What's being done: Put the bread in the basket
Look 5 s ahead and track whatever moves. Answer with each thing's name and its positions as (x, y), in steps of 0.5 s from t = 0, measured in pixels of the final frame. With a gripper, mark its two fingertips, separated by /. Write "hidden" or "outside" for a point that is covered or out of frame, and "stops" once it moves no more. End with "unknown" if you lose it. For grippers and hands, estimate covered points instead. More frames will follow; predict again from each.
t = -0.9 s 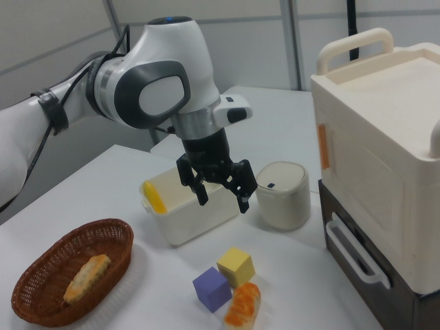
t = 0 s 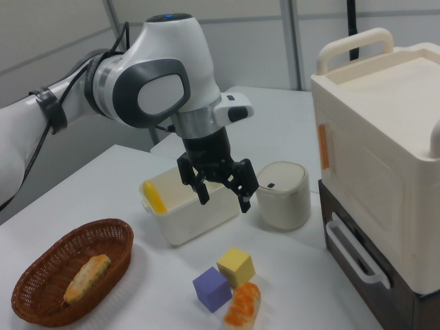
orange-topped bread roll: (243, 307) (243, 307) (243, 307) (243, 307) (243, 307) (243, 307) (243, 307) (246, 308) (247, 307) (225, 262) (173, 226)
gripper: (245, 209)/(208, 202) (245, 209)/(208, 202) (243, 207)/(205, 201) (241, 207)/(204, 200) (251, 232)/(214, 223) (258, 286)/(223, 272) (266, 307)/(232, 292) (259, 317)/(240, 310) (250, 313)/(247, 312) (237, 266)/(235, 266) (168, 219)/(166, 219)

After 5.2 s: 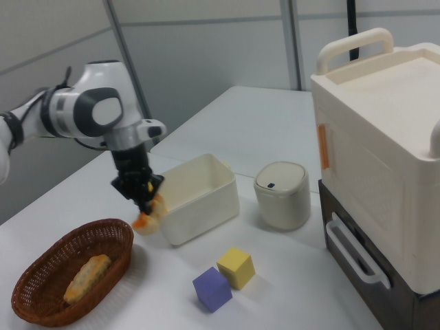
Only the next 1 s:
orange-topped bread roll: (150, 215) (107, 238) (65, 261)
gripper: (147, 214)/(145, 214) (86, 213)/(83, 213) (108, 206)/(79, 207)

